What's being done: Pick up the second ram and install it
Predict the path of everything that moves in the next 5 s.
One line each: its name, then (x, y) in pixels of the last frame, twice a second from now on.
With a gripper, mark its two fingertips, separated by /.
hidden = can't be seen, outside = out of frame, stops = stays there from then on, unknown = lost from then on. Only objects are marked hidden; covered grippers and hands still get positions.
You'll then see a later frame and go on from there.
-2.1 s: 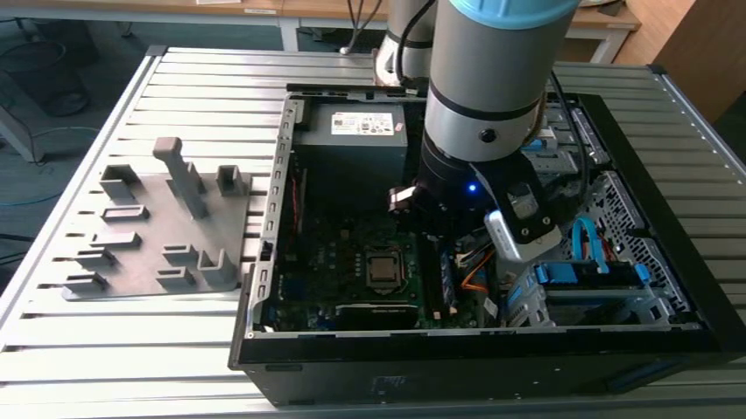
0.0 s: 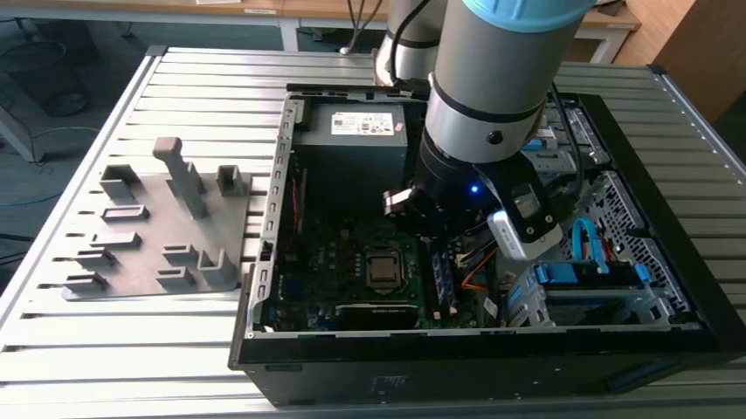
gripper: (437, 247)/(433, 247) (437, 247)/(434, 247) (439, 248)/(435, 248) (439, 251)/(436, 251) (439, 255)/(436, 255) (438, 256)/(435, 256) (437, 256)/(434, 257) (436, 256)/(433, 256) (435, 259)/(432, 259) stops

